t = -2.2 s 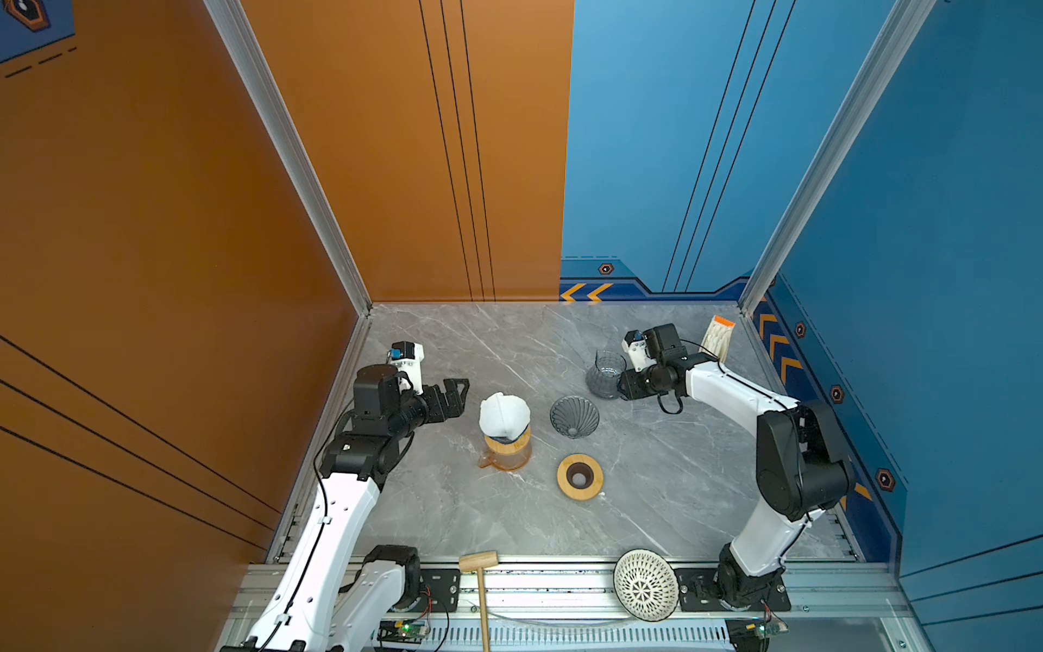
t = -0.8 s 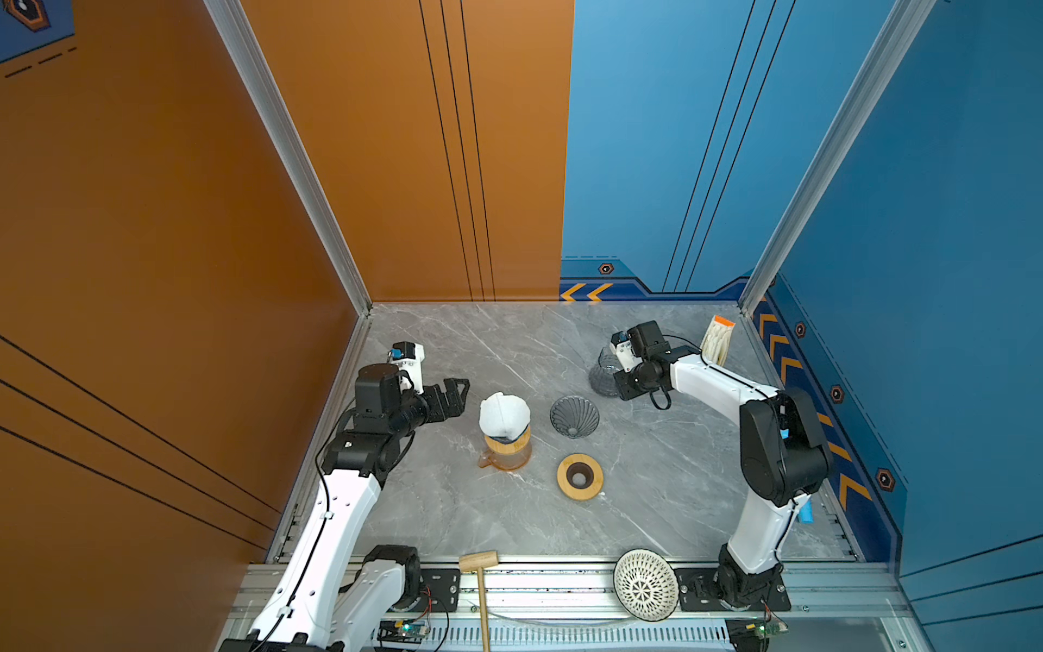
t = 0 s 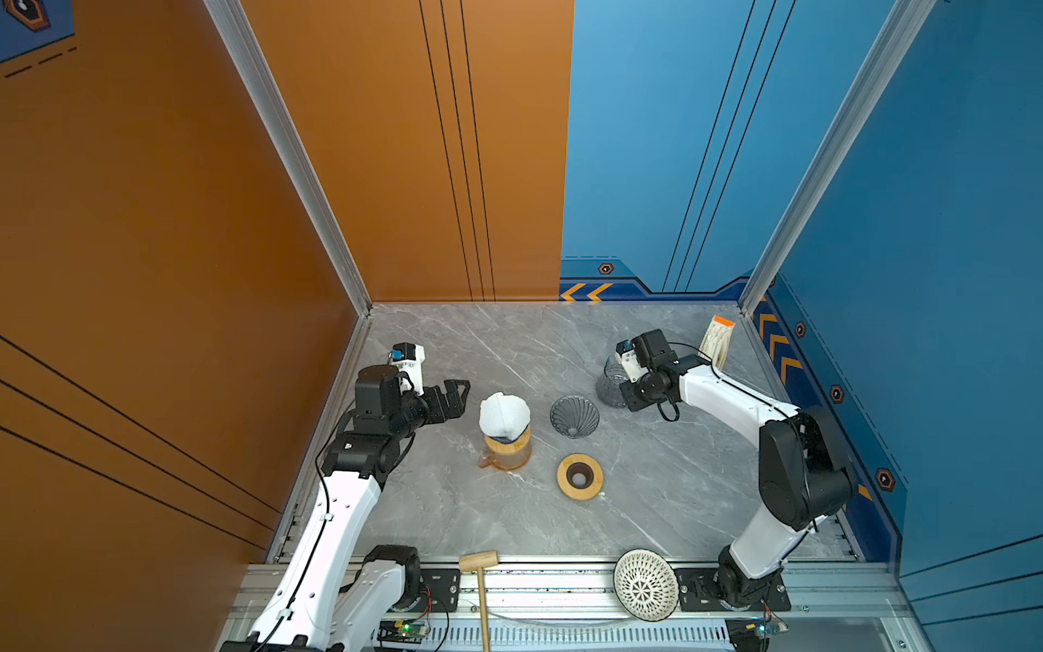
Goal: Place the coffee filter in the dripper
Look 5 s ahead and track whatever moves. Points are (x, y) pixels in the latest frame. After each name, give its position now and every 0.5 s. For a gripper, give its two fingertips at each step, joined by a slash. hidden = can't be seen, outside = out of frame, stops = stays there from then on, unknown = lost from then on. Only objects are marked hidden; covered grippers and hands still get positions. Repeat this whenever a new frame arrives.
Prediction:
glass carafe: (614, 383) (624, 400) (630, 413) stops
robot's right gripper: (629, 396)/(633, 395) (640, 415)/(644, 414) (645, 432)/(649, 430) (645, 435)/(649, 434) (643, 435)/(647, 434) (642, 435)/(647, 433) (641, 434)/(651, 430) (646, 409)/(666, 403) (626, 419)/(649, 418) (606, 457)/(628, 459) (590, 473)/(611, 475)

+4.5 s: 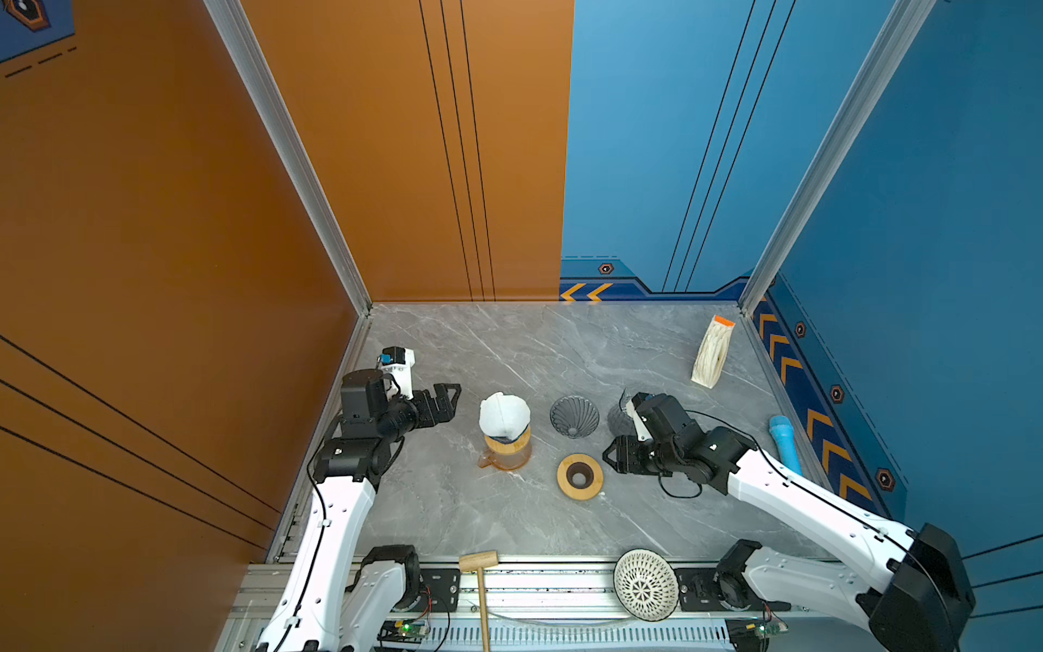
wooden ring holder: (580, 476) (580, 476) (580, 476) (579, 476) (576, 479) (577, 470) (596, 452) stops
robot's left gripper: (422, 392)/(458, 387) (417, 400)/(454, 394) (415, 402)/(452, 396) (415, 403)/(451, 397) (416, 403)/(452, 397) (415, 396)/(452, 390) (430, 372)/(466, 372) (462, 368)/(496, 375) (462, 367)/(496, 374) (460, 375)/(495, 383) (458, 378)/(492, 386)
robot's right gripper: (606, 457)/(628, 459) (590, 473)/(611, 475) (587, 476)/(605, 479) (589, 478)/(601, 480) (589, 478)/(598, 479) (590, 470)/(599, 471) (613, 440)/(621, 440) (646, 420)/(652, 421) (631, 446)/(644, 447) (621, 469)/(636, 475) (611, 464)/(625, 474)

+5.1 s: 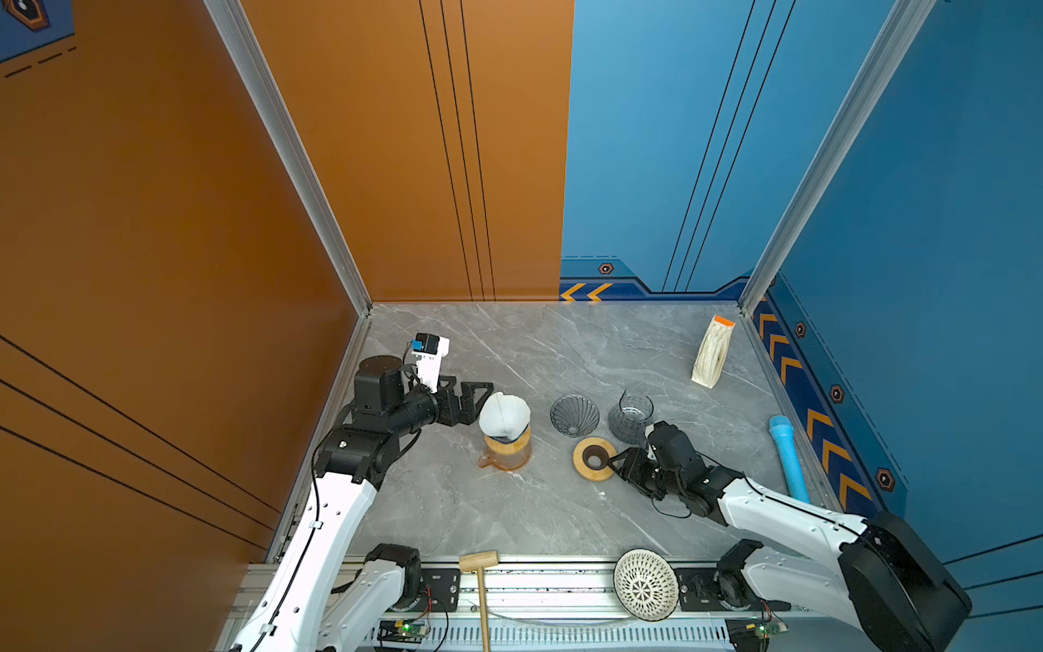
wooden ring holder: (595, 458) (595, 458) (595, 458) (592, 458) (589, 457) (594, 458) (604, 451) (614, 428) (635, 397) (647, 391) (634, 395)
robot's left gripper: (457, 379)/(492, 387) (454, 380)/(489, 387) (453, 383)/(488, 389) (448, 385)/(483, 391) (447, 385)/(482, 390) (446, 386)/(481, 391) (445, 386)/(481, 392) (446, 383)/(481, 389) (453, 367)/(488, 375) (469, 357)/(501, 365) (472, 355)/(505, 364)
robot's right gripper: (610, 464)/(624, 474) (606, 464)/(618, 473) (602, 461)/(616, 469) (597, 465)/(611, 471) (596, 461)/(610, 467) (600, 457)/(607, 460) (611, 460)/(615, 462) (620, 433)/(623, 434) (646, 394)/(649, 395) (657, 387)/(659, 389) (644, 391)/(646, 393)

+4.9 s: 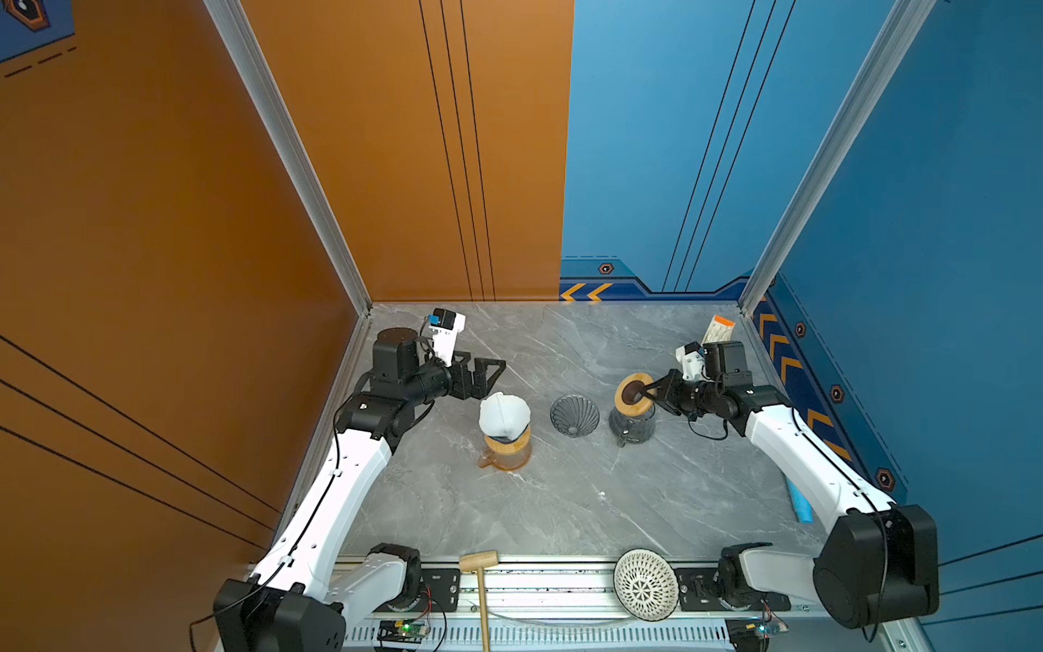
robot's left gripper: (472, 355)/(505, 364) (472, 354)/(505, 364) (471, 355)/(504, 365) (470, 355)/(504, 365) (469, 353)/(504, 364) (458, 356)/(493, 366) (445, 370)/(481, 377) stops
robot's right gripper: (644, 392)/(647, 394) (646, 396)/(648, 397) (650, 400)/(655, 405) (655, 401)/(662, 409) (663, 392)/(675, 399) (627, 398)/(645, 408) (601, 412)/(618, 422) (580, 418)/(596, 428) (577, 420)/(592, 430) (580, 424)/(590, 431) (585, 424)/(588, 426)

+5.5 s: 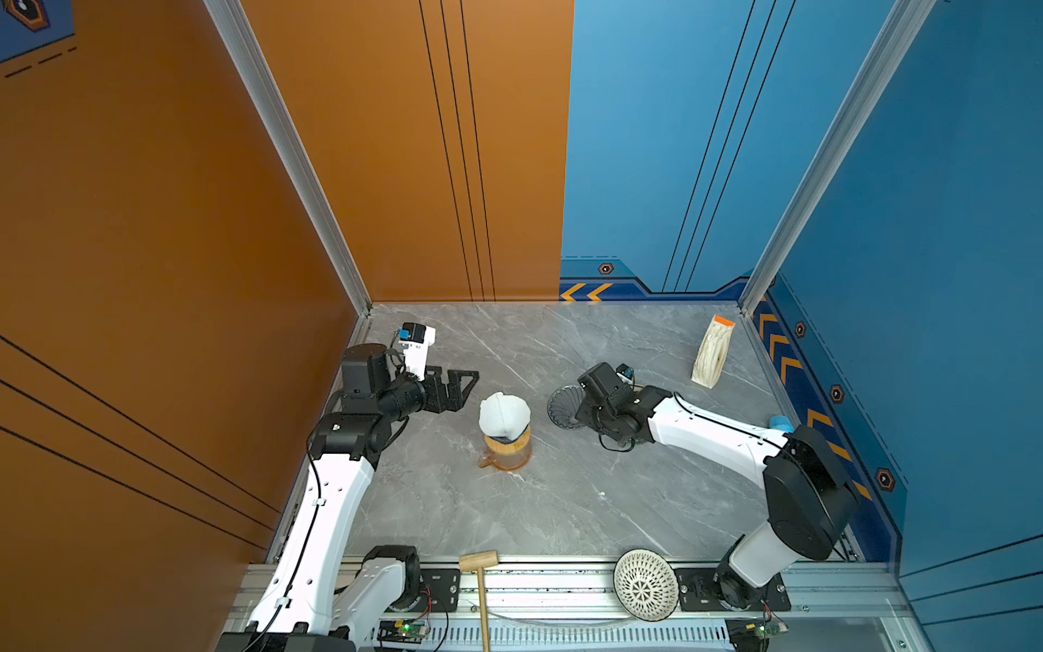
wooden ring holder: (639, 404) (639, 404) (639, 404) (638, 404) (637, 404) (637, 404) (637, 404) (637, 405) (638, 406) (632, 406) (617, 408)
ribbed glass dripper: (570, 407) (611, 375) (636, 376) (643, 387) (644, 389) (645, 383) (645, 380) (644, 381) (643, 388) (635, 392) (618, 393)
robot's left gripper: (443, 369)/(478, 375) (467, 351)/(502, 362) (503, 351)/(538, 368) (527, 354)/(561, 372) (531, 350)/(565, 368) stops
robot's right gripper: (589, 414)/(590, 415) (622, 379)/(623, 380) (664, 386)/(665, 387) (664, 398)/(665, 399) (662, 396)/(663, 397) (662, 391)/(663, 392) (663, 387)/(664, 388) (662, 388)/(662, 389) (660, 401)/(661, 401) (656, 397)/(657, 398) (632, 395)/(633, 395)

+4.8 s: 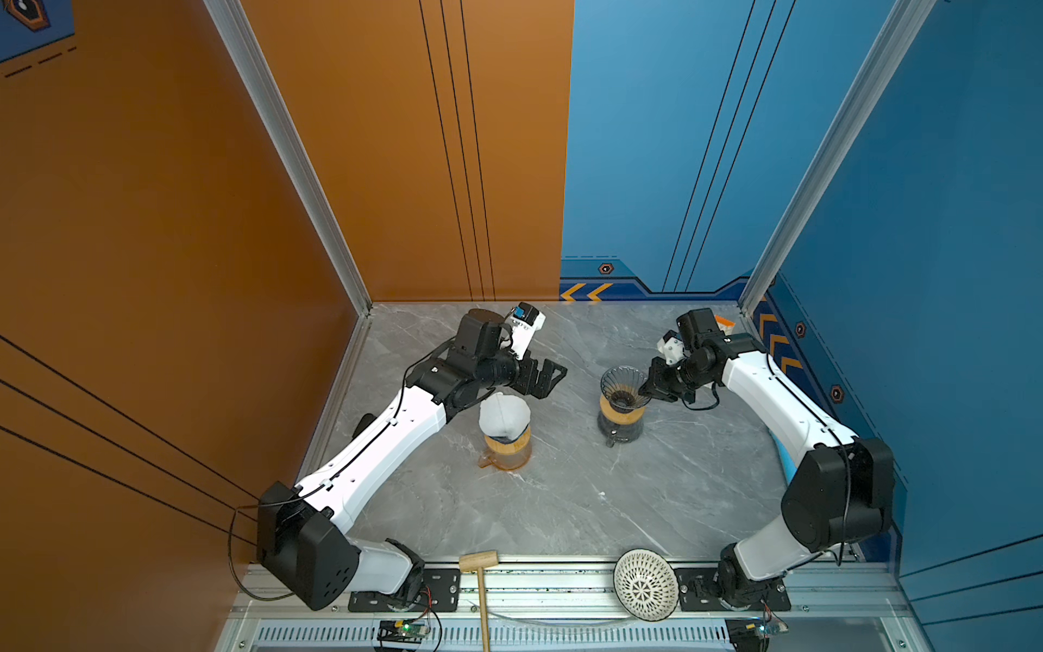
robot's left gripper: (533, 352)/(566, 369) (536, 349)/(570, 366) (569, 369)/(597, 380) (582, 376)/(601, 382) (590, 380)/(601, 383) stops

